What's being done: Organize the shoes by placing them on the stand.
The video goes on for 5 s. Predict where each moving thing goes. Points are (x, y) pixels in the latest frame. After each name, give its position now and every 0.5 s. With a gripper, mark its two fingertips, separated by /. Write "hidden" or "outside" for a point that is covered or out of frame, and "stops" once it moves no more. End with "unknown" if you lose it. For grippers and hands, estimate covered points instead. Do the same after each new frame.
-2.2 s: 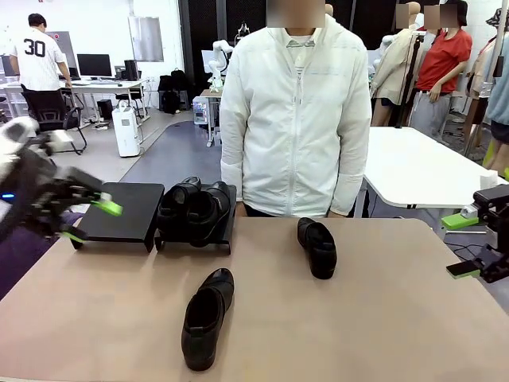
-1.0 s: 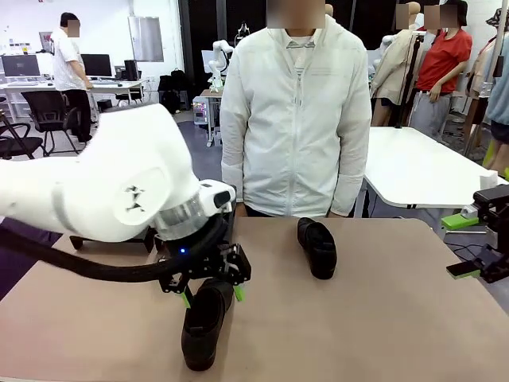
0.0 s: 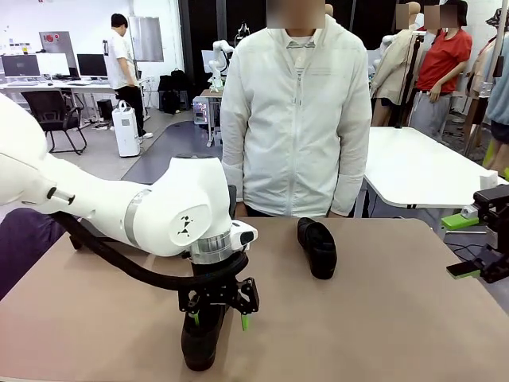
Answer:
black leather shoe: (207, 318) (207, 318) (206, 318) (197, 311) (145, 270) (57, 240) (64, 240) (56, 212) (78, 180) (94, 180) (98, 188)
robot's left gripper: (244, 327)/(203, 325) (242, 323)/(213, 320) (229, 321)/(221, 320) (221, 315)/(220, 315) (156, 272)/(155, 272) (60, 229)/(58, 230) (78, 236)/(76, 236) (65, 206)/(64, 206) (95, 172)/(94, 172) (94, 181)/(93, 181) (105, 187)/(104, 186)

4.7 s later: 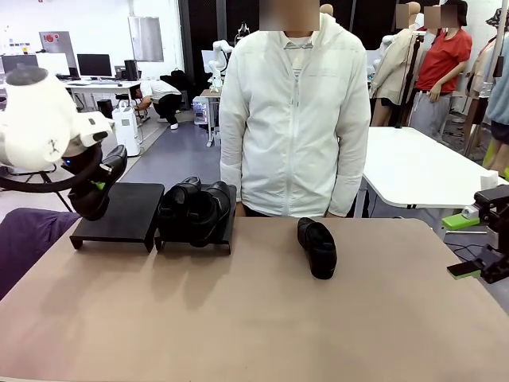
black leather shoe: (97, 184) (98, 190) (99, 197) (102, 203) stops
robot's left gripper: (100, 186)/(99, 186) (106, 188)/(105, 188) (103, 199)/(102, 199) (110, 196)/(97, 193) (116, 191)/(87, 185) (120, 197)/(89, 191) (119, 197)/(91, 191) (121, 201)/(93, 198) (81, 206)/(48, 224) (46, 213)/(20, 237) (58, 211)/(29, 234)

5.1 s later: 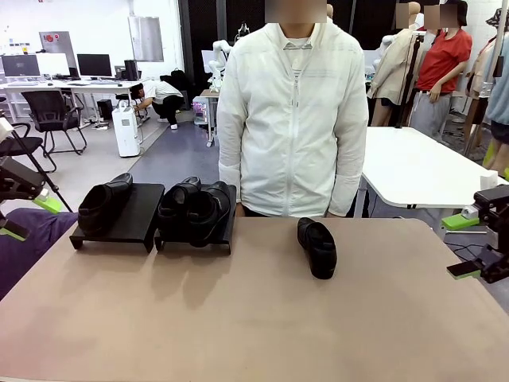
robot's right gripper: (450, 273)/(445, 227) (450, 273)/(445, 227) (450, 273)/(445, 227) (384, 263)/(374, 224) (302, 270)/(282, 250) (314, 258)/(290, 240) (325, 221)/(294, 215) (319, 227)/(289, 222) (318, 244)/(289, 243) (316, 247)/(289, 245) (307, 248)/(294, 247)

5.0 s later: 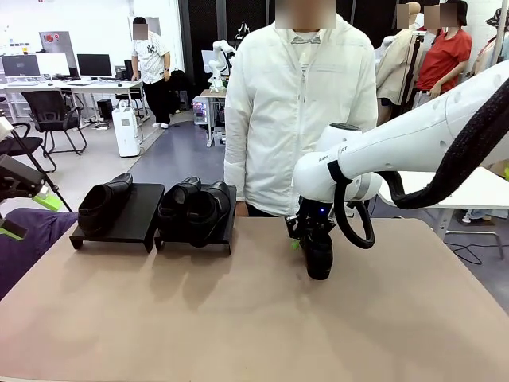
black leather shoe: (317, 248) (318, 248) (326, 238) (346, 248) (349, 259) (310, 290) (279, 309) (266, 311) (258, 313) stops
robot's right gripper: (307, 248)/(294, 247) (304, 246)/(302, 246) (318, 232)/(317, 232) (344, 247)/(343, 247) (343, 254)/(341, 253) (299, 284)/(297, 284) (254, 320)/(253, 320) (243, 315)/(239, 315) (246, 312)/(224, 308) (315, 270)/(280, 254) (443, 230)/(428, 193)

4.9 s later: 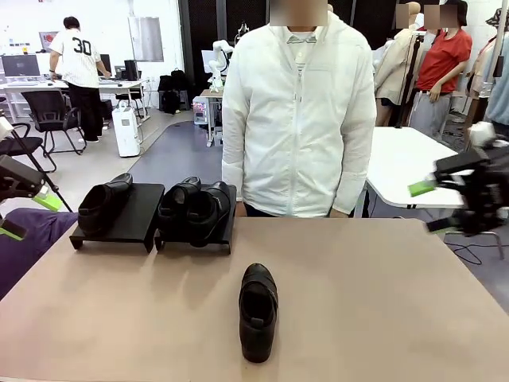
robot's left gripper: (57, 208)/(26, 233) (57, 208)/(26, 233) (57, 208)/(26, 233) (57, 208)/(26, 233) (110, 245)/(71, 261) (244, 313)/(199, 309) (235, 320)/(190, 314) (247, 311)/(207, 301) (258, 337)/(219, 323) (263, 329)/(224, 319) (273, 314)/(234, 309)
robot's right gripper: (425, 230)/(408, 194) (457, 241)/(441, 206) stops

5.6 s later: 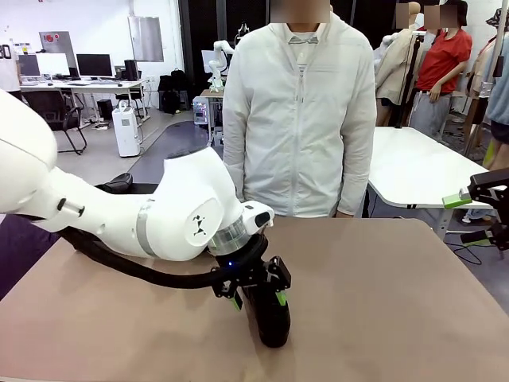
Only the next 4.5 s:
black leather shoe: (267, 302) (267, 302) (267, 302) (266, 302) (265, 302) (267, 281) (197, 249) (99, 237) (125, 242) (123, 203)
robot's left gripper: (282, 303)/(242, 306) (272, 292)/(234, 298) (265, 303)/(231, 308) (256, 301)/(240, 303) (249, 302)/(248, 302) (251, 279)/(250, 279) (177, 253)/(176, 253) (79, 234)/(78, 234) (100, 239)/(99, 239) (103, 198)/(102, 199)

